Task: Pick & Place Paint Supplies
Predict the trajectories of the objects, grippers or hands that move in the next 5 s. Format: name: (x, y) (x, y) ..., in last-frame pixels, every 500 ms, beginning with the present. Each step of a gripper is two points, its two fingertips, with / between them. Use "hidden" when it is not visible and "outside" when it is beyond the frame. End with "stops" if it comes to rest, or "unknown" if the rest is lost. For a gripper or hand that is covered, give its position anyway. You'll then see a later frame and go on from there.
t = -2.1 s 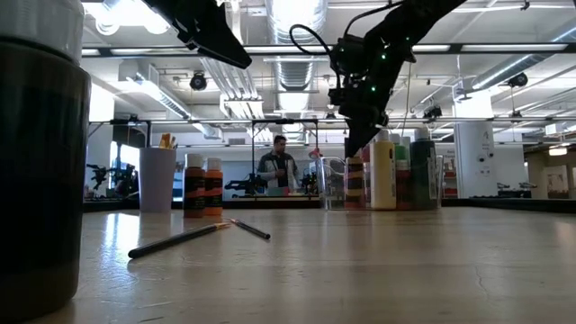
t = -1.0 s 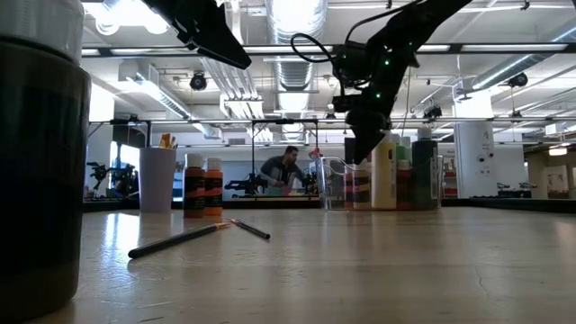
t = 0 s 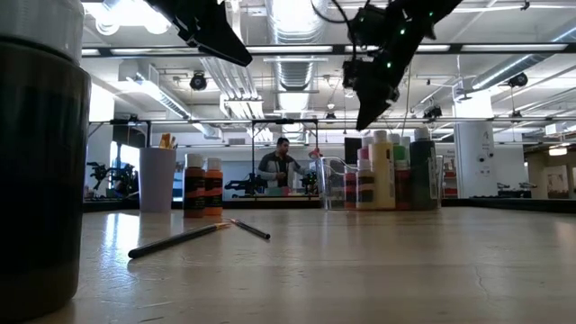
robot's left gripper: (246, 63)/(250, 59) (241, 62)/(244, 57) (198, 79)/(202, 79) (187, 79)/(194, 78) (180, 104)/(183, 94) (218, 102)/(205, 103) (225, 155)/(200, 160) (228, 190)/(209, 195) (238, 204)/(218, 210) (235, 215)/(215, 219) (228, 218)/(220, 219)
robot's right gripper: (358, 131)/(361, 130) (354, 55)/(355, 57) (333, 47)/(335, 52) (271, 106)/(279, 112) (348, 95)/(355, 95) (387, 83)/(397, 87) (397, 93)/(404, 96) stops

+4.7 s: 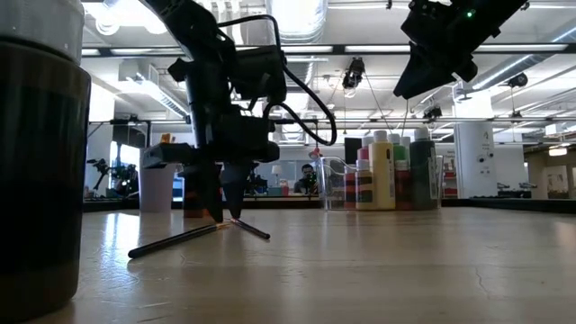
black paintbrush with wide orange bristles: (248, 229) (256, 229) (282, 218) (298, 209) (308, 187) (314, 166) (310, 154) (304, 153) (304, 143) (304, 133) hidden
robot's left gripper: (232, 216)/(216, 219) (229, 217)/(226, 218) (234, 210)/(233, 210) (236, 209)/(236, 209) (248, 185)/(248, 185) (244, 169)/(244, 169) (240, 154)/(240, 154) (239, 155)/(239, 155) (209, 132)/(203, 136) (207, 96)/(206, 95) (210, 43)/(207, 34)
robot's right gripper: (396, 94)/(404, 97) (396, 94)/(404, 97) (389, 93)/(394, 97) (355, 106)/(355, 113) (324, 153)/(326, 155) (324, 158)/(326, 160) (324, 159)/(326, 160) (328, 162)/(328, 162) (351, 178)/(351, 178) (317, 142)/(317, 142) (298, 61)/(298, 61)

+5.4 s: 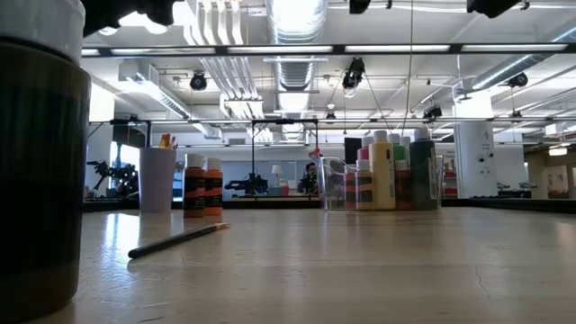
black paintbrush with wide orange bristles: hidden hidden hidden hidden hidden hidden (182, 44) (171, 75) (166, 105) (160, 135) (155, 164)
robot's left gripper: outside outside outside outside outside outside (187, 13)/(188, 13) (177, 46)/(178, 47) (173, 77)/(174, 78) (169, 108)/(170, 109) (163, 129)/(164, 129)
robot's right gripper: outside outside outside outside outside (306, 24)/(317, 29) (310, 29)/(326, 35) stops

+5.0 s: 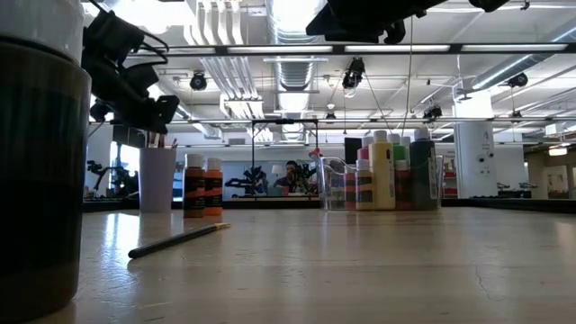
robot's left gripper: (163, 129)/(164, 129) (163, 137)/(166, 137) (168, 112)/(180, 113) (212, 59)/(216, 48) (219, 35)/(218, 22) (191, 87)/(186, 79) (152, 153)/(150, 152) (157, 177)/(155, 180) (158, 177)/(160, 181) (162, 177)/(164, 181) (167, 191)/(169, 194)

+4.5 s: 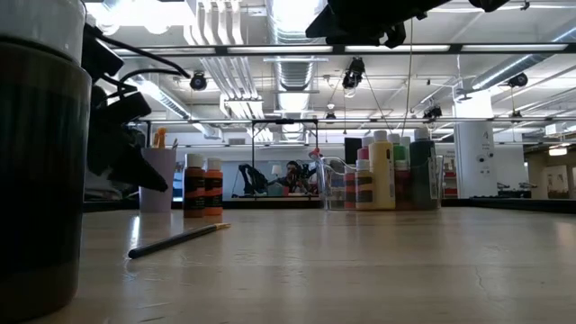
black paintbrush with narrow tip: (179, 239) (179, 239) (179, 239) (179, 239) (179, 239) (179, 239) (179, 239) (179, 239) (176, 240) (188, 240) (243, 236)
robot's left gripper: (162, 177)/(164, 181) (167, 191)/(169, 194) (168, 212)/(168, 213) (168, 222)/(165, 220) (197, 195)/(177, 198) (225, 169)/(194, 179) (228, 210)/(196, 223) (232, 228)/(198, 238) (209, 249)/(174, 254) (191, 252)/(170, 254) (182, 254)/(173, 254)

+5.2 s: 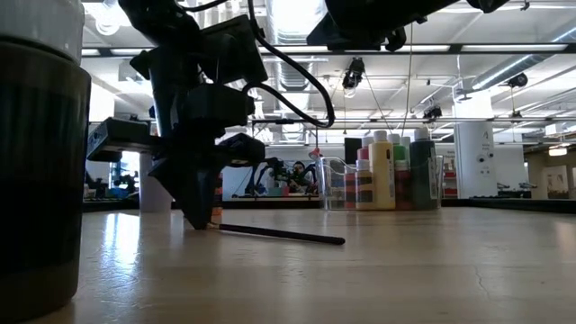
black paintbrush with narrow tip: (273, 233) (277, 231) (280, 230) (282, 230) (283, 230) (286, 230) (298, 215) (312, 185) (325, 172) (346, 166) (367, 161)
robot's left gripper: (178, 254)/(175, 254) (177, 254)/(177, 254) (184, 250)/(184, 250) (201, 225)/(201, 225) (196, 228)/(196, 228) (203, 222)/(203, 222) (220, 200)/(220, 200) (240, 172)/(240, 172) (239, 168)/(239, 168) (239, 169)/(233, 168) (169, 143)/(156, 145)
robot's right gripper: (310, 42)/(328, 47) (309, 63)/(323, 68) (314, 103)/(320, 112) (312, 124)/(320, 127) (358, 101)/(363, 107) (340, 142)/(343, 147) (308, 188)/(315, 185) (306, 188)/(313, 185) (309, 187)/(310, 186) (312, 189)/(312, 188) (371, 179)/(371, 179)

